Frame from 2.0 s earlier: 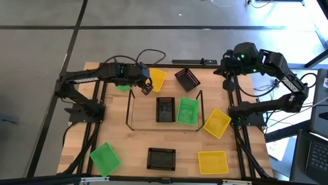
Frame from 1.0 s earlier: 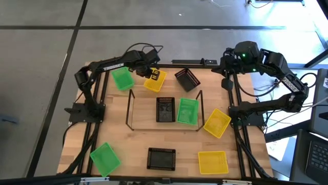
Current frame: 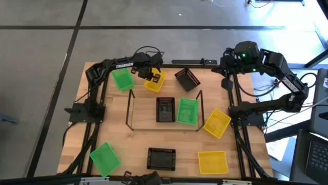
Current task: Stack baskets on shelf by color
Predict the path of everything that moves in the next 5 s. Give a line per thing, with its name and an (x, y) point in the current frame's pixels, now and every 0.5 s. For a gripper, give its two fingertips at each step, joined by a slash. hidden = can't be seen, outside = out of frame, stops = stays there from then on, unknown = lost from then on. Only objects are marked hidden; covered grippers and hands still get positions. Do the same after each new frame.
yellow plastic basket: (155, 80) (156, 80) (153, 78) (151, 76) (148, 77) (147, 86) (145, 96) (144, 111) (145, 116) stops
robot's left gripper: (146, 78)/(148, 79) (148, 80)/(150, 81) (149, 81)/(149, 81) (145, 76)/(145, 76) (140, 71)/(140, 71) (146, 75)/(146, 75) (149, 86)/(149, 86) (150, 102)/(150, 102) (150, 107)/(150, 107) stops

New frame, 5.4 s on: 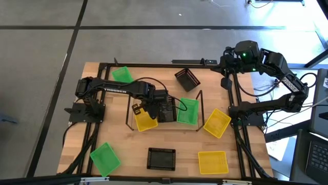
yellow plastic basket: (145, 118) (145, 118) (145, 118) (145, 118) (145, 117) (143, 113) (143, 109) stops
robot's left gripper: (153, 107)/(151, 108) (151, 108)/(150, 108) (145, 112)/(145, 112) (142, 112)/(142, 112) (142, 108)/(142, 108) (142, 101)/(142, 101) (144, 99)/(144, 99) (149, 84)/(149, 84) (149, 76)/(149, 76) (150, 77)/(150, 77) (150, 81)/(150, 81)
robot's right gripper: (210, 70)/(210, 70) (210, 70)/(210, 70) (210, 70)/(210, 70) (210, 70)/(210, 70) (210, 70)/(210, 70) (210, 70)/(210, 70) (210, 69)/(210, 69) (214, 59)/(214, 59) (203, 63)/(205, 61) (197, 72)/(199, 71) (192, 75)/(194, 74)

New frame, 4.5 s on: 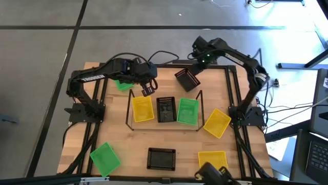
black plastic basket: (188, 80) (188, 80) (188, 80) (188, 80) (188, 80) (188, 80) (188, 80) (188, 80) (187, 77) (181, 72) (176, 75)
robot's left gripper: (150, 77)/(150, 77) (150, 81)/(150, 81) (151, 83)/(151, 83) (151, 84)/(151, 84) (151, 84)/(151, 84) (151, 84)/(151, 84) (151, 84)/(151, 84) (151, 84)/(151, 84) (151, 84)/(151, 84) (150, 84)/(150, 84) (140, 79)/(140, 79)
robot's right gripper: (197, 72)/(199, 71) (192, 75)/(194, 74) (192, 73)/(195, 72) (192, 74)/(194, 72) (191, 74)/(193, 72) (181, 78)/(184, 77) (179, 81)/(181, 80) (178, 84)/(181, 82) (179, 82)/(179, 82) (178, 80)/(178, 80) (176, 83)/(176, 83)

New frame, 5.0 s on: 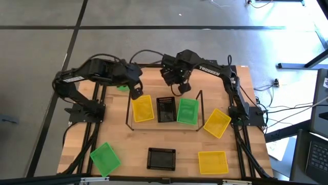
black plastic basket: (176, 75) (172, 85) (168, 95) (166, 104) stops
robot's right gripper: (176, 83)/(176, 83) (173, 88)/(173, 88) (172, 102)/(172, 102) (175, 107)/(175, 107) (176, 111)/(176, 111) (174, 110)/(174, 110) (173, 108)/(171, 107) (172, 109)/(172, 109) (173, 108)/(171, 107) (172, 109)/(172, 108) (172, 107)/(169, 106)

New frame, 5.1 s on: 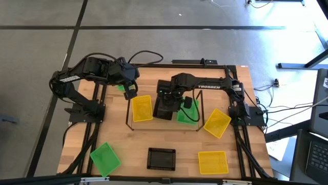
robot's left gripper: (137, 79)/(137, 79) (136, 76)/(136, 76) (132, 73)/(132, 73) (131, 72)/(131, 72) (132, 78)/(132, 78) (133, 88)/(133, 88) stops
robot's right gripper: (173, 106)/(170, 105) (177, 95)/(175, 94) (185, 82)/(185, 82) (202, 83)/(202, 83) (213, 87)/(213, 87) (216, 96)/(216, 96) (217, 101)/(218, 100) (224, 112)/(225, 110) (221, 115)/(222, 113) stops

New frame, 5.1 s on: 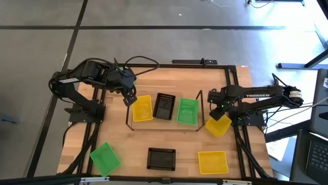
yellow plastic basket: (218, 123) (218, 123) (218, 122) (219, 123) (219, 123) (217, 124) (215, 124) (218, 117) (218, 99) (218, 82) (207, 69)
robot's left gripper: (134, 88)/(134, 88) (134, 88)/(134, 88) (134, 88)/(134, 88) (134, 88)/(134, 88) (134, 88)/(134, 88) (134, 88)/(134, 88) (134, 88)/(134, 88) (134, 88)/(134, 88) (134, 88)/(134, 88) (136, 86)/(136, 87) (143, 78)/(144, 81)
robot's right gripper: (219, 114)/(221, 112) (216, 111)/(218, 109) (218, 110)/(219, 108) (218, 113)/(219, 111) (217, 111)/(218, 109) (213, 111)/(214, 110) (213, 110)/(213, 110) (218, 102)/(218, 102) (224, 85)/(224, 85) (224, 69)/(224, 69) (212, 60)/(212, 60)

